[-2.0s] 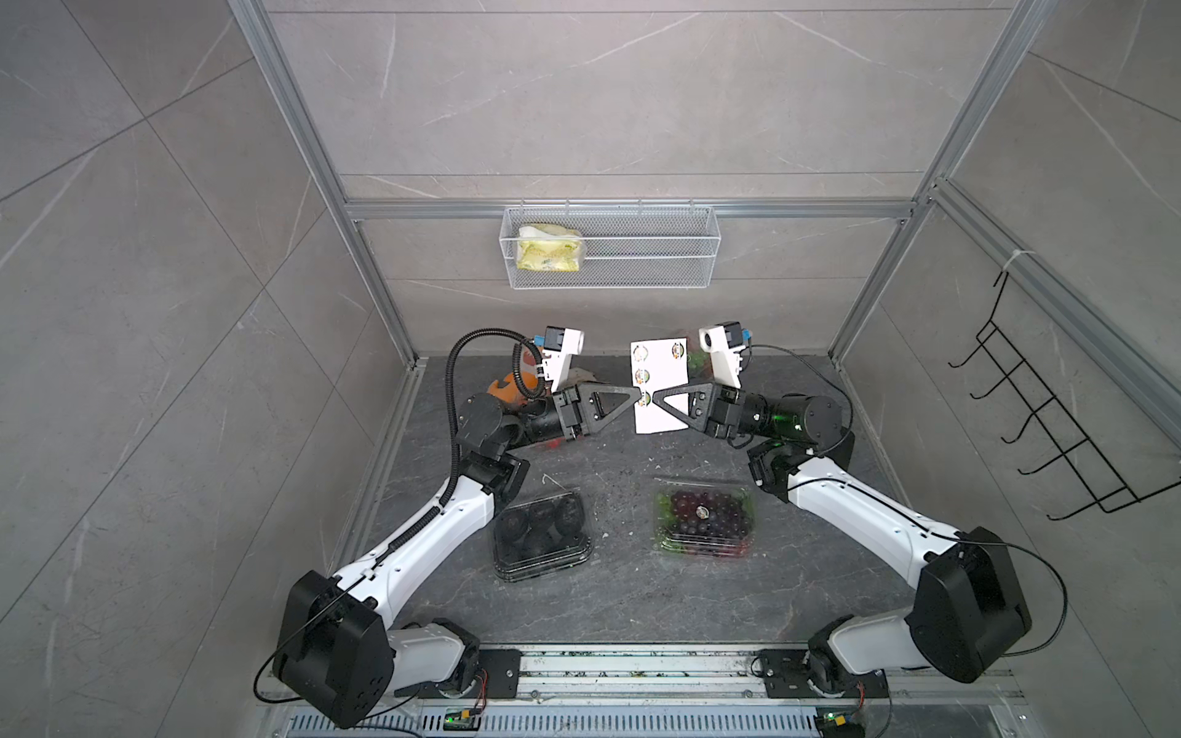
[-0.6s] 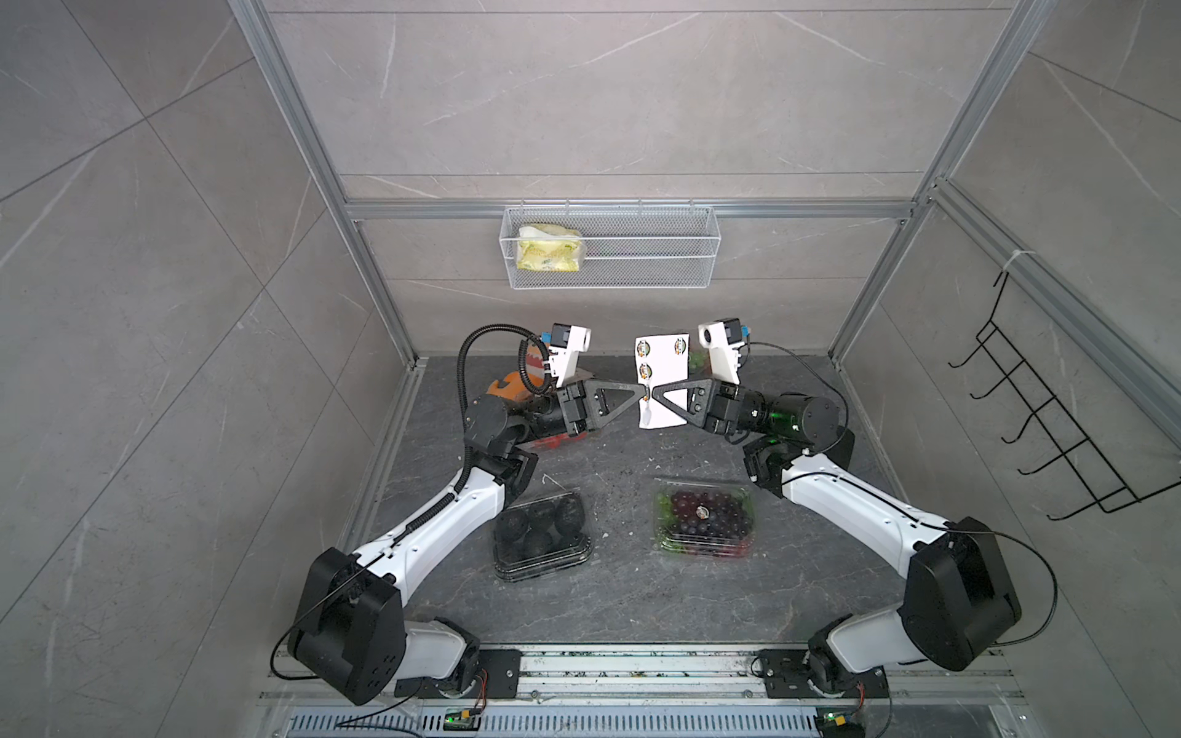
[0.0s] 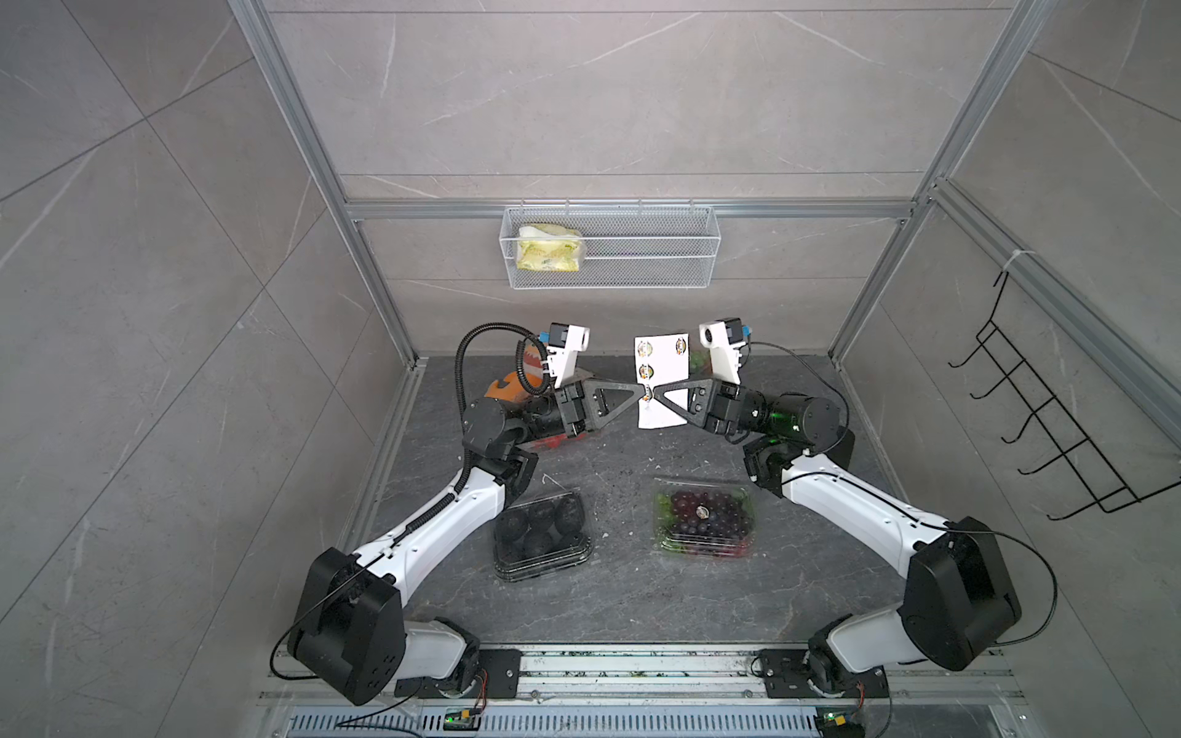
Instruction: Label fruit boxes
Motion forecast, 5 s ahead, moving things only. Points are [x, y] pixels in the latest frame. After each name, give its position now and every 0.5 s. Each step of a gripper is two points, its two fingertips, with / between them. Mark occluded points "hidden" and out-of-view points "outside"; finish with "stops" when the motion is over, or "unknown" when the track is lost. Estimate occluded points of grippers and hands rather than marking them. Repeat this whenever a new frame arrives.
white sticker sheet: [662, 382] [662, 382] [665, 388] [667, 394] [662, 404] stops
round fruit label sticker: [648, 393] [648, 393] [648, 399] [648, 405] [643, 416] stops
robot's left gripper: [645, 390]/[645, 391] [645, 390]/[645, 391] [639, 391]/[636, 394] [605, 405]/[608, 407] [639, 420]/[643, 422] stops
robot's right gripper: [653, 392]/[652, 392] [652, 392]/[651, 392] [650, 392]/[650, 392] [661, 402]/[660, 402] [649, 416]/[649, 416] stops

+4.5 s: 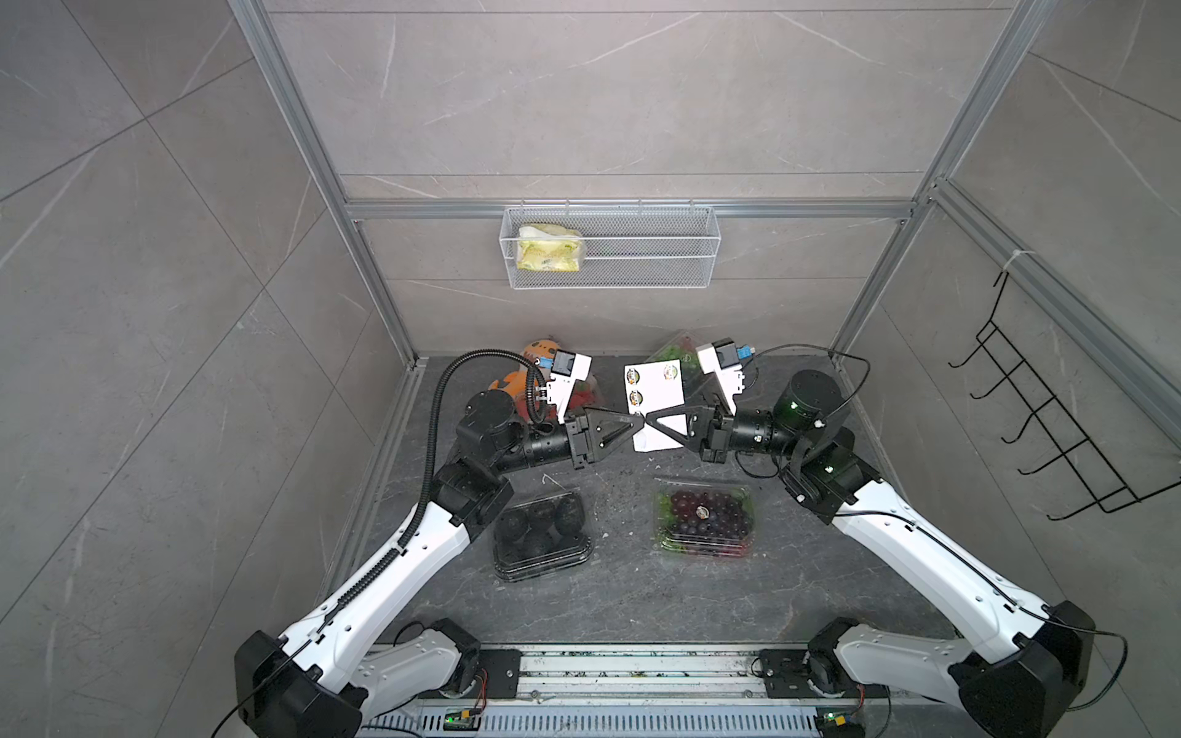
robot's left gripper: [639, 420]/[642, 424] [640, 418]/[641, 418] [640, 412]/[640, 413] [642, 411]/[642, 412] [641, 412]/[641, 413] [641, 412]/[641, 413] [644, 412]/[644, 413] [646, 411]/[646, 411] [607, 410]/[612, 416] [619, 423]/[624, 426] [635, 425]/[641, 429]

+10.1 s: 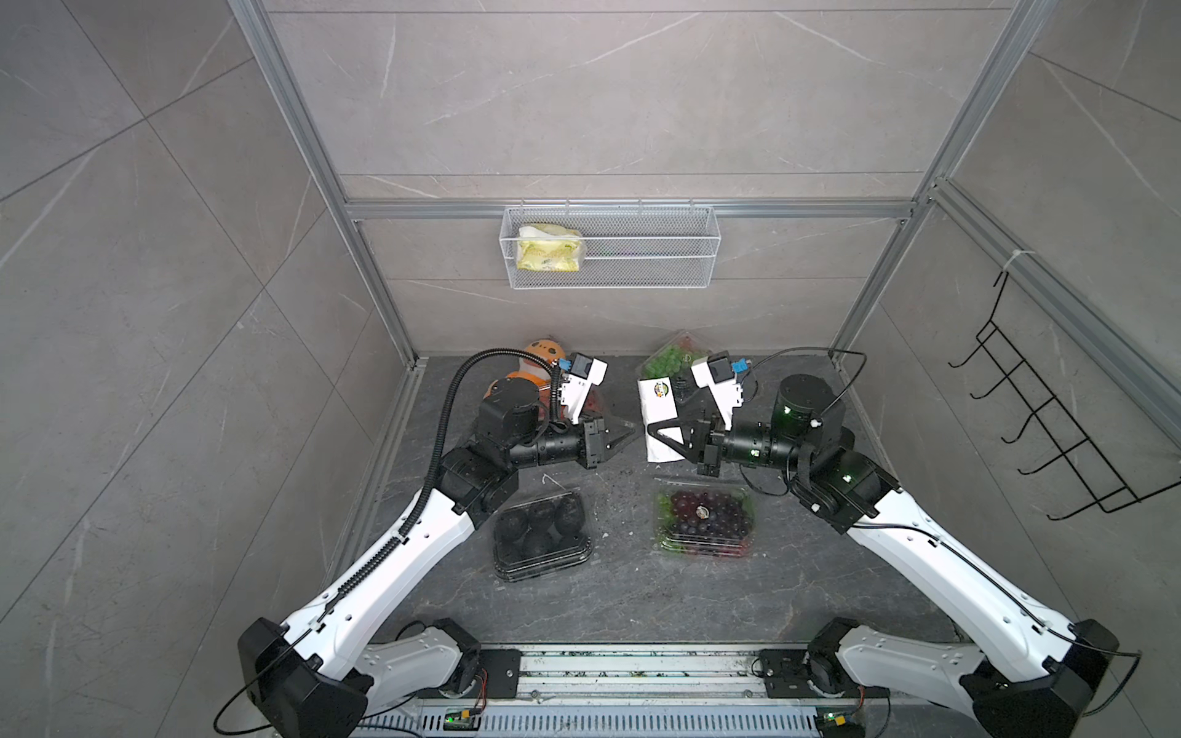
white sticker sheet: [661, 421] [657, 419] [654, 407] [652, 394] [650, 393] [650, 393] [648, 386] [648, 386] [648, 394] [649, 403] [647, 407]
round fruit label sticker: [644, 428] [638, 432] [635, 421] [633, 406] [633, 406] [633, 406] [635, 397] [638, 397] [637, 405] [635, 414] [633, 419]
robot's left gripper: [642, 429]/[643, 430] [634, 432]/[635, 432] [621, 421]/[627, 425] [634, 402]/[636, 405] [634, 401]/[634, 403] [634, 402]/[634, 403] [637, 395]/[637, 396] [642, 396]/[642, 397] [614, 398]/[619, 404] [616, 421]/[626, 423] [623, 420]/[632, 422]
robot's right gripper: [648, 428]/[648, 427] [648, 428]/[649, 427] [655, 412]/[655, 412] [647, 402]/[647, 401] [648, 400]/[648, 399] [647, 398]/[647, 398] [643, 392]/[643, 392] [641, 392]/[641, 391] [648, 402]/[648, 402] [645, 413]/[646, 412] [645, 414]/[646, 413]

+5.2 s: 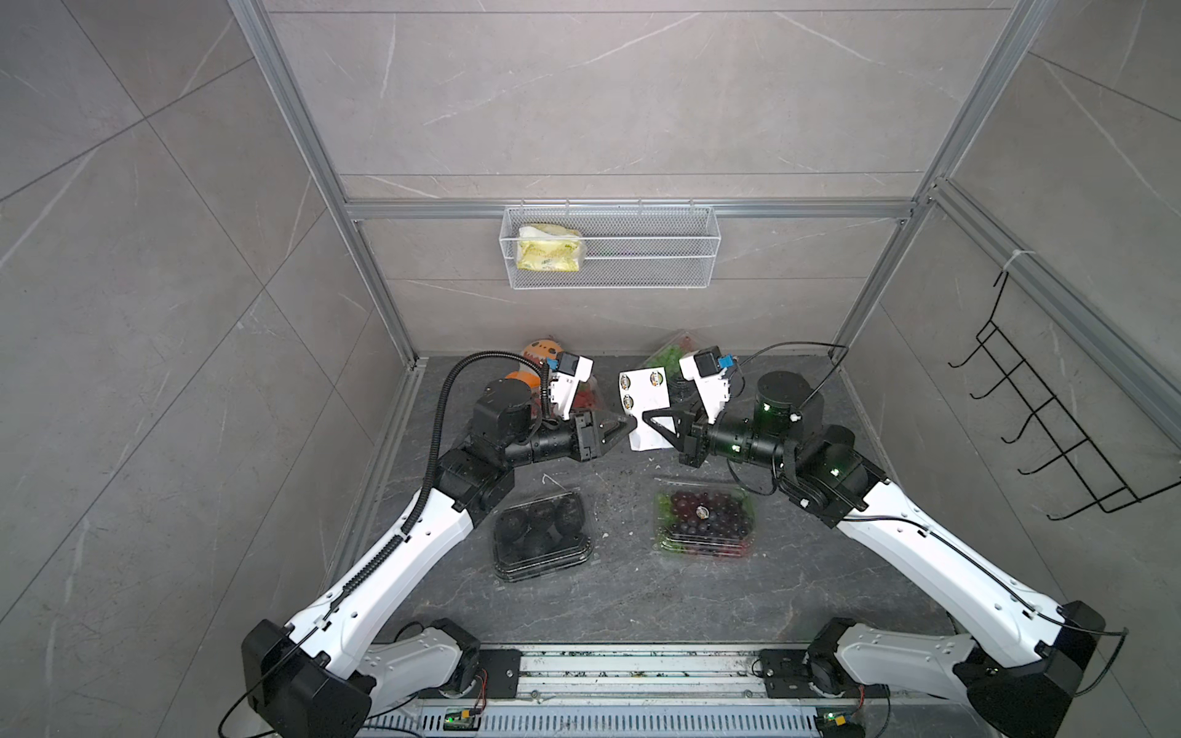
robot's left gripper: [627, 422]/[636, 424] [627, 426]/[636, 428] [624, 422]/[632, 424] [623, 423]/[631, 424] [629, 423]/[637, 424] [632, 423]/[639, 424] [633, 423]/[639, 423] [634, 424]/[641, 425] [637, 423]/[638, 423] [627, 423]/[628, 423] [595, 421]/[596, 421]

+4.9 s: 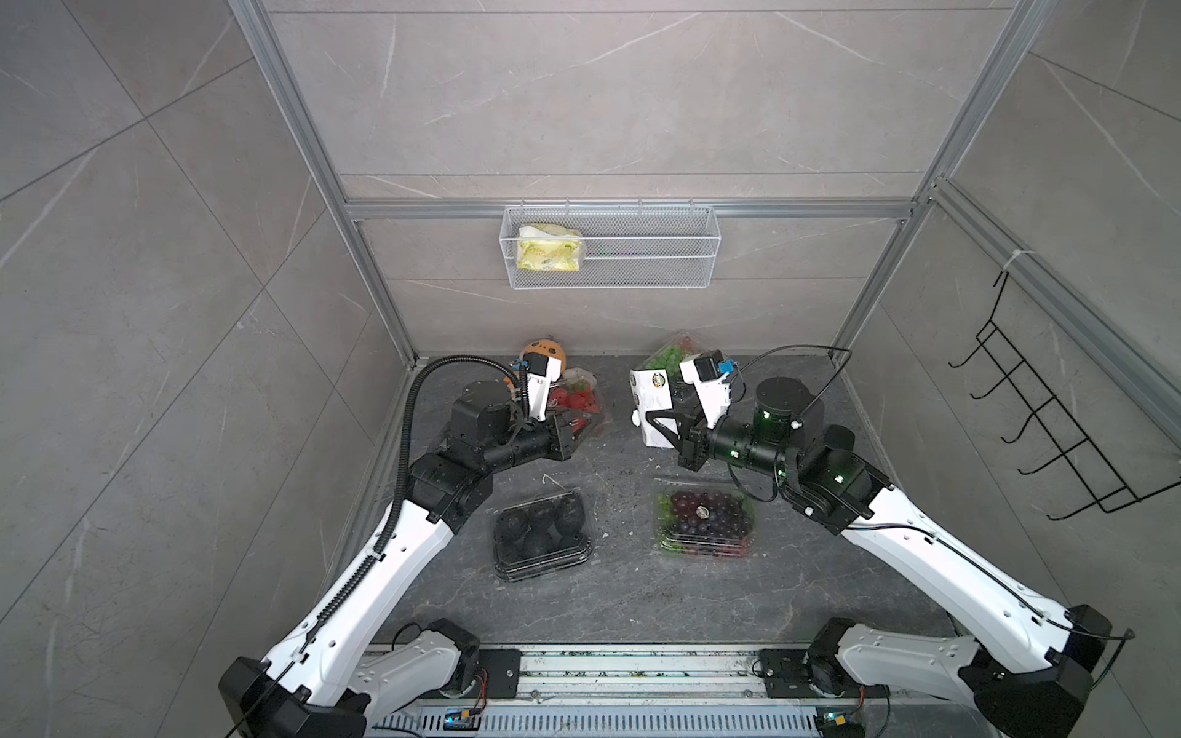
white sticker sheet: [655, 408] [655, 411] [653, 411] [652, 414] [655, 418] [658, 424] [662, 434] stops
round fruit label sticker: [637, 417] [637, 421] [635, 421] [627, 425] [597, 442] [578, 454] hidden hidden hidden hidden hidden
robot's left gripper: [598, 419]/[599, 419] [614, 425]/[622, 426] [631, 430]/[640, 431] [632, 425]/[637, 425] [620, 432]/[621, 432] [552, 482]/[554, 482] [524, 532]/[525, 532] [534, 530]/[536, 530] [536, 529]/[538, 529] [543, 530]/[544, 530] [543, 531]/[554, 533]
robot's right gripper: [647, 415]/[648, 414] [647, 417]/[647, 417] [646, 419]/[646, 418] [645, 420]/[645, 419] [647, 417]/[648, 416] [649, 431]/[650, 431] [654, 439]/[654, 438] stops

